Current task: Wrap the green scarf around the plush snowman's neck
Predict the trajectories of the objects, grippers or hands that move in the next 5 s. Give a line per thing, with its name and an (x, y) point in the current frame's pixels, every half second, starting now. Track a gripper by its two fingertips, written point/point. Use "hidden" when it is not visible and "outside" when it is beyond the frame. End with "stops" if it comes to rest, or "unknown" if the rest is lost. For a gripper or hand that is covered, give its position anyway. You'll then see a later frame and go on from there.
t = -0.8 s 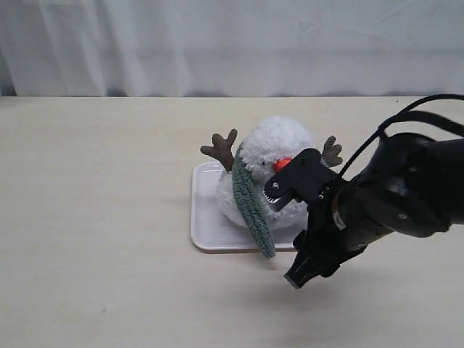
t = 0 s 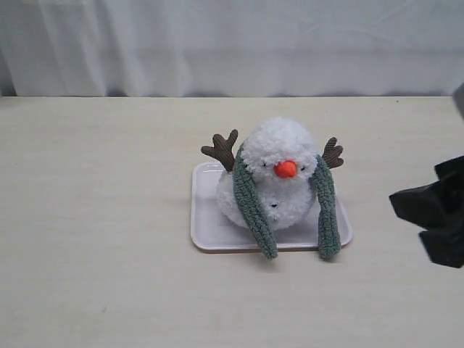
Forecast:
robot's right gripper: (402, 203)/(448, 174) outside outside outside outside outside outside outside outside outside outside

